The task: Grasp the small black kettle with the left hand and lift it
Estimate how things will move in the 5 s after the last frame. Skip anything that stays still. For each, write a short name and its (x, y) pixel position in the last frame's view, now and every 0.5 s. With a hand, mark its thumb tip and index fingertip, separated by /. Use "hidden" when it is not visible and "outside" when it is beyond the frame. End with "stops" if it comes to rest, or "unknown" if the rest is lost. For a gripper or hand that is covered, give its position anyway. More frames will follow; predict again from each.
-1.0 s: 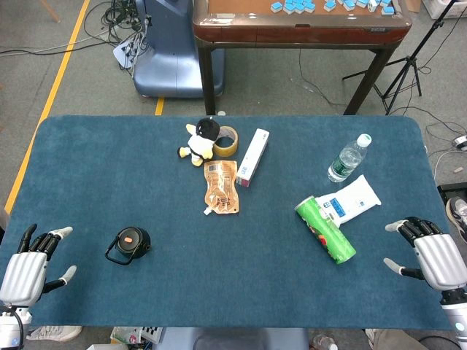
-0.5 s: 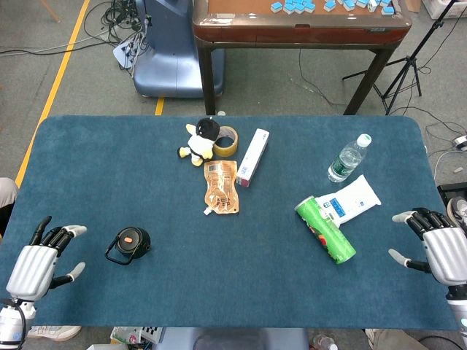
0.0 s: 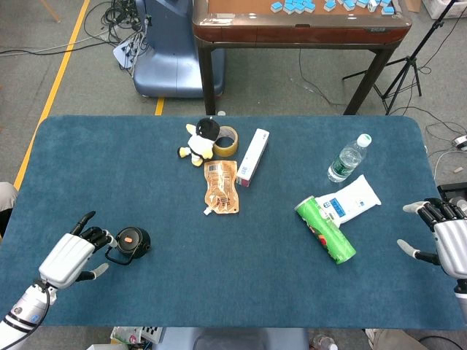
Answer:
left five-fingered robot hand: (107, 265)/(115, 244) (113, 269)/(122, 250) (120, 274)/(126, 256) (123, 277)/(128, 258) (122, 277)/(125, 259) (121, 278)/(124, 260) (122, 280)/(123, 262) (123, 281)/(123, 265) (125, 282)/(126, 269) (131, 281)/(125, 273) (142, 274)/(124, 270)
right five-fingered robot hand: (398, 241)/(404, 209) (402, 244)/(408, 211) (407, 239)/(415, 207) (408, 241)/(417, 209) (410, 243)/(418, 211) (411, 245)/(419, 213) (412, 245)/(421, 214) (413, 246)/(422, 214) (414, 247)/(423, 216) (417, 247)/(428, 216) (418, 246)/(428, 215)

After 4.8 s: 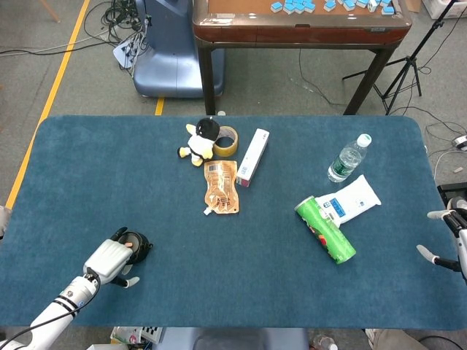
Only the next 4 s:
small black kettle: (133, 248) (133, 254) (129, 249) (124, 243) (121, 242) stops
left five-fingered robot hand: (139, 279)/(125, 273) (146, 268)/(122, 266) (144, 254)/(115, 256) (138, 241)/(108, 246) (131, 235)/(104, 242) stops

